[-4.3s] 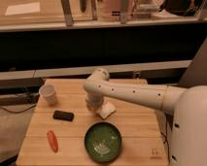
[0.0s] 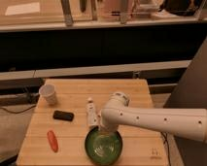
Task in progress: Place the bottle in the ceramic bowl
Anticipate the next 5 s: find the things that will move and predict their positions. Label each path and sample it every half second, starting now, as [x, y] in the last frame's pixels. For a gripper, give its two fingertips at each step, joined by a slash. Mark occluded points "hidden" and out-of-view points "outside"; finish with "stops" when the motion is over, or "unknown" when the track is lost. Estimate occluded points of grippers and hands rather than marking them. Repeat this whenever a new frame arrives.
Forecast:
robot's right gripper: [104, 136]/[101, 135] [110, 135]/[94, 132] [115, 132]/[91, 128] [114, 128]/[91, 126] [113, 124]/[90, 125] [112, 120]/[90, 123] [111, 116]/[89, 119] [107, 114]/[86, 117] [103, 114]/[82, 117] [99, 115]/[78, 115] [97, 116]/[75, 117]

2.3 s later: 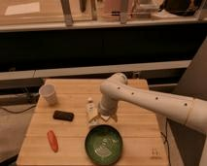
robot's right gripper: [112, 122]/[90, 124] [112, 118]/[90, 120] [109, 115]/[88, 118] [105, 114]/[83, 117] [101, 114]/[79, 116] [97, 116]/[75, 116] [97, 116]/[75, 117] [97, 117]/[75, 118] stops

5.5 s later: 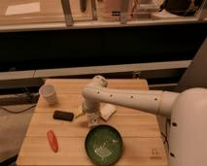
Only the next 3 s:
small white bottle: [92, 113] [92, 113] [87, 116] [89, 113] [91, 110] [92, 108] [94, 105]
robot's right gripper: [97, 118]/[76, 120] [96, 119]/[76, 122] [91, 120]/[81, 122] [86, 119]/[85, 120] [89, 112]/[87, 112] [91, 109]/[89, 109] [93, 114]/[92, 114]

